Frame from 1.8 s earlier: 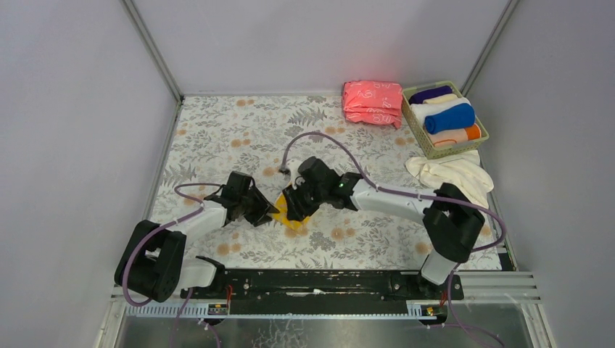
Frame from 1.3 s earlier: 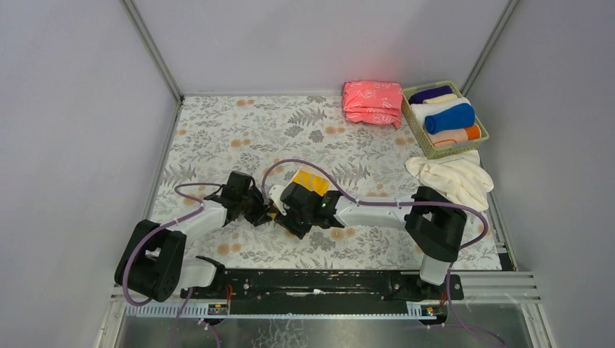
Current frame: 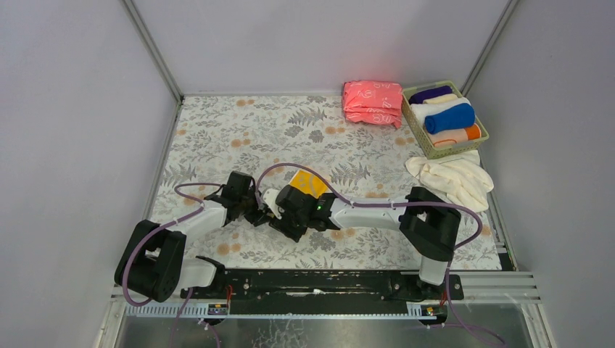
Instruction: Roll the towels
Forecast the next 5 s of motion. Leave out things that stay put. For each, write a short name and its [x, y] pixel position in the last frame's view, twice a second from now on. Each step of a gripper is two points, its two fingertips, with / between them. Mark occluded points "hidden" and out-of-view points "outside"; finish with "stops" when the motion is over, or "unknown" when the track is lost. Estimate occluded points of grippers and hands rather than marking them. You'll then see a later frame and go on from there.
robot's left gripper: [271, 217]/[277, 210] [271, 217]/[277, 210] [269, 217]/[276, 210] [258, 218]/[270, 206] [258, 222]/[272, 208] [266, 217]/[278, 206] [270, 214]/[280, 206] [271, 213]/[281, 204] [271, 213]/[281, 204] [264, 215]/[278, 203] [259, 219]/[275, 205]
robot's right gripper: [287, 235]/[292, 223] [291, 234]/[296, 223] [294, 224]/[296, 219] [292, 228]/[292, 228] [295, 223]/[295, 223] [297, 221]/[297, 221] [299, 216]/[304, 213] [296, 223]/[302, 211] [301, 224]/[306, 213] [294, 227]/[294, 226] [292, 226]/[292, 226]

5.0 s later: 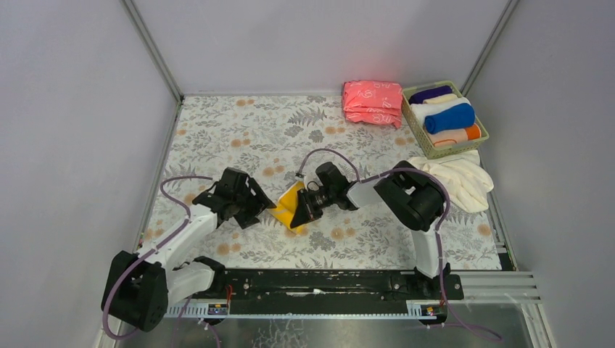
robot's left gripper: [260, 219]/[275, 206] [266, 220]/[278, 210] [271, 216]/[282, 207] [271, 216]/[282, 207] [271, 216]/[282, 207] [264, 215]/[277, 204] [257, 215]/[274, 201] [264, 221]/[280, 209] [272, 218]/[283, 209] stops
robot's right gripper: [291, 226]/[292, 226] [293, 226]/[293, 226] [294, 220]/[304, 215] [288, 227]/[296, 215] [295, 227]/[302, 217] [295, 222]/[295, 222] [290, 224]/[290, 224] [294, 226]/[294, 226] [297, 222]/[300, 221] [293, 226]/[302, 214] [295, 230]/[302, 217]

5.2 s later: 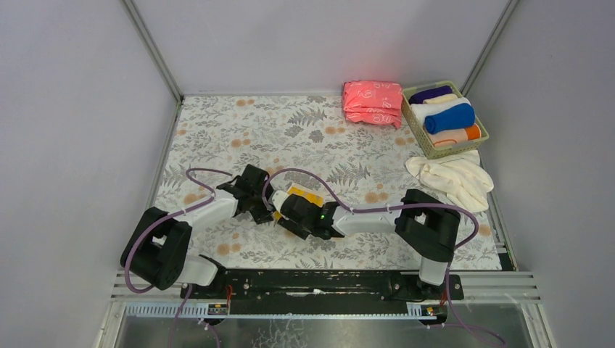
yellow towel: [297, 207] [293, 211] [290, 214] [289, 216] [289, 217] [289, 217] [287, 216] [282, 221] [285, 222] stops
robot's left gripper: [273, 218]/[284, 209] [259, 217]/[277, 204] [256, 223]/[275, 208] [267, 221]/[282, 211] [271, 218]/[283, 210] [271, 218]/[283, 210] [264, 217]/[279, 206] [256, 221]/[273, 206] [266, 223]/[279, 212] [270, 220]/[280, 211] [270, 219]/[281, 210]
robot's right gripper: [298, 227]/[304, 216] [291, 226]/[291, 226] [289, 227]/[289, 227] [291, 224]/[293, 224] [293, 224]/[302, 213] [292, 232]/[299, 216] [292, 222]/[293, 220] [289, 229]/[290, 227] [292, 228]/[293, 228] [296, 220]/[306, 212] [292, 235]/[300, 214]

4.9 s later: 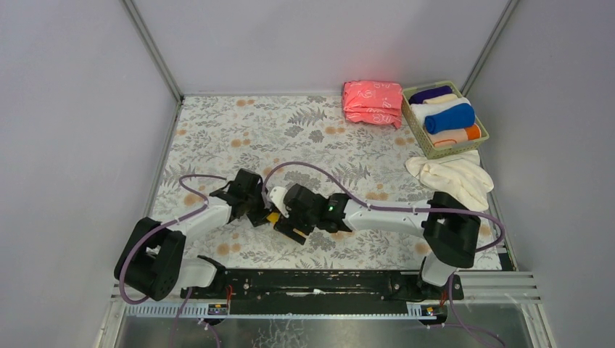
yellow towel: [287, 224] hidden [285, 223] [287, 224] [290, 224] [338, 189] [410, 150] [452, 135] stops
robot's left gripper: [270, 219]/[281, 210] [270, 218]/[283, 209] [269, 219]/[281, 210] [275, 217]/[282, 212] [273, 215]/[283, 207] [242, 175]/[265, 160] [208, 164]/[238, 150] [204, 172]/[234, 160] stops
robot's right gripper: [292, 234]/[301, 213] [294, 233]/[298, 220] [292, 230]/[295, 224] [284, 233]/[293, 217] [289, 224]/[290, 223] [327, 202]/[330, 200] [414, 143]/[418, 144] [465, 137]/[469, 139] [456, 131]/[459, 133] [449, 129]/[452, 131] [446, 131]/[448, 133]

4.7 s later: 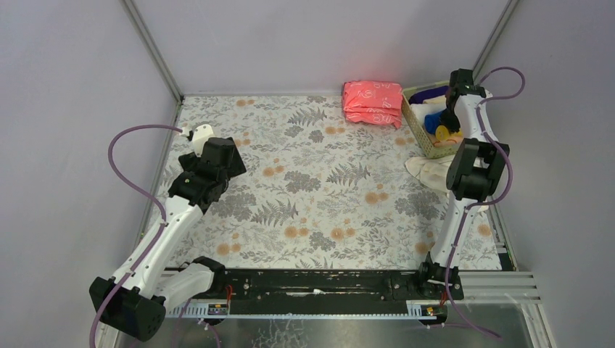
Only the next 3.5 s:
robot's left gripper: [203, 174]/[233, 162] [203, 175]/[233, 162] [203, 175]/[233, 163] [204, 175]/[234, 163] [205, 174]/[235, 161] [197, 178]/[225, 164] [201, 190]/[228, 177] [202, 191]/[229, 179]
robot's right gripper: [446, 130]/[449, 132] [444, 129]/[451, 135] [441, 129]/[454, 141] [443, 125]/[460, 140] [451, 125]/[474, 144] [438, 159]/[467, 170] [430, 174]/[460, 181] [429, 174]/[458, 181]

